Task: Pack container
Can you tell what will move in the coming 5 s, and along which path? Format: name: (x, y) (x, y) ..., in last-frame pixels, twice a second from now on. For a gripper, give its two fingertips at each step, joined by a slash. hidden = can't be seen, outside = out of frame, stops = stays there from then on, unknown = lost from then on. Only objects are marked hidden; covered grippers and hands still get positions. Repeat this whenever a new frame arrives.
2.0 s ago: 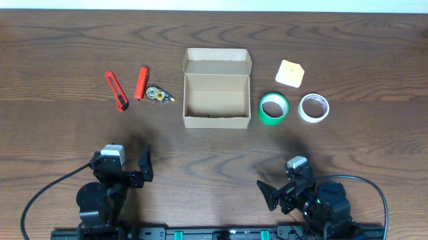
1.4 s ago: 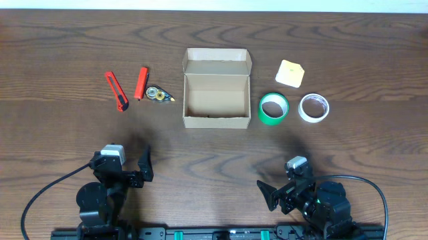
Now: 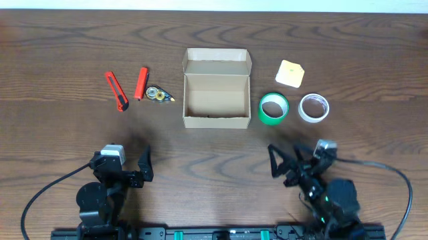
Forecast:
open cardboard box: (217, 89) (217, 89) (217, 89) (217, 89) (208, 87) (206, 87) stops
green tape roll: (274, 109) (274, 109) (274, 109) (273, 108) (245, 58) (205, 71) (189, 89) (193, 91) (193, 91) (194, 94) (195, 96)
robot's right gripper: (271, 145)/(295, 144) (275, 98)/(306, 100) (272, 99)/(299, 99) (284, 107)/(285, 107) (262, 48)/(262, 48) (210, 63)/(210, 63) (201, 82)/(201, 82) (207, 84)/(207, 84) (206, 85)/(207, 85) (202, 93)/(220, 90) (221, 94)/(246, 95)

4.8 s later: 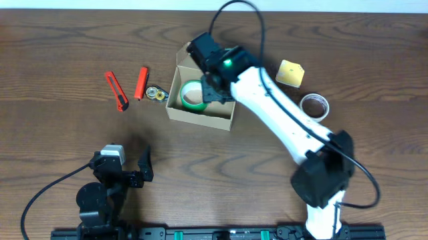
open cardboard box: (204, 86) (204, 86) (205, 86) (207, 89) (208, 91) (212, 90) stops
green tape roll: (195, 96) (195, 96) (195, 97) (197, 101) (199, 105) (205, 106) stops
robot's right gripper: (214, 94)/(238, 93) (223, 99)/(244, 101) (235, 102)/(244, 102) (238, 99)/(240, 99) (236, 98)/(250, 96) (266, 83)/(290, 84) (308, 80)/(335, 87) (306, 101)/(324, 106) (298, 108)/(311, 110) (303, 113)/(305, 113) (301, 86)/(301, 86)

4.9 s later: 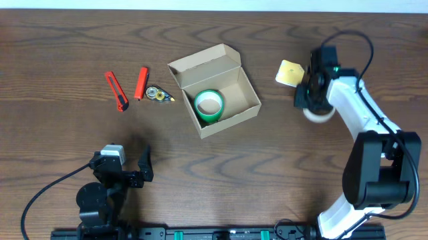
green tape roll: (209, 106) (209, 106) (209, 106) (209, 106) (208, 107) (207, 108) (207, 108) (206, 104) (204, 100) stops
white tape roll: (319, 107) hidden hidden hidden hidden hidden (208, 105) (206, 101) (205, 97) stops
robot's right gripper: (305, 100)/(305, 100) (236, 62)/(236, 62) (200, 100)/(200, 100) (200, 105)/(200, 105) (197, 107)/(200, 106) (193, 101)/(208, 95) (244, 77)/(262, 74) (247, 95)/(252, 94) (249, 94)/(249, 94) (244, 98)/(258, 98) (251, 48)/(287, 49)

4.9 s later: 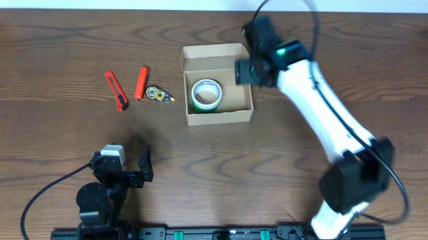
yellow notepad: hidden (290, 73) (290, 73) (290, 73) (290, 73) (290, 74) (287, 54) (234, 60) (208, 86) stops
robot's right gripper: (240, 72)/(265, 72) (289, 34)/(326, 41) (288, 53)/(318, 63) (280, 65)/(307, 75) (279, 66)/(304, 76) (282, 68)/(301, 75) (278, 47)/(298, 54) (219, 54)/(241, 54) (194, 84)/(215, 81) (198, 81)/(217, 80) (193, 85)/(224, 82)

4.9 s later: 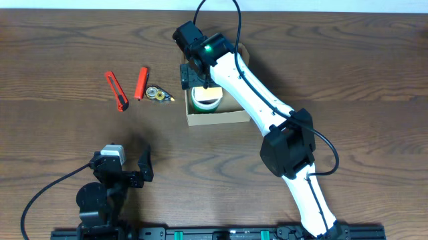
robot's left gripper: (116, 144)/(149, 146) (116, 144)/(149, 146) (116, 144)/(149, 146) (113, 141)/(146, 144) (110, 111)/(144, 110) (116, 87)/(148, 91) (124, 72)/(152, 75) (128, 75)/(155, 80) (130, 77)/(153, 81) (139, 79)/(152, 82) (142, 78)/(145, 79)
robot's right gripper: (192, 83)/(223, 80) (207, 79)/(244, 71) (248, 94)/(288, 83) (283, 150)/(324, 134) (297, 165)/(340, 148) stops

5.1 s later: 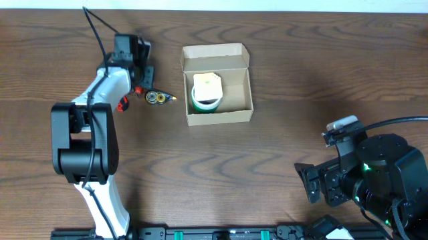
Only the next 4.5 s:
red stapler: (141, 77) (176, 75) (210, 72) (239, 90) (239, 90) (241, 87) (240, 93) (239, 98) stops
robot's left gripper: (141, 74)/(145, 75) (142, 51)/(146, 51) (215, 66)/(220, 66) (240, 83)/(245, 83) (236, 82)/(240, 82) (238, 78)/(242, 78) (239, 78)/(243, 78) (230, 79)/(252, 75) (214, 68)/(237, 66) (89, 70)/(109, 57)

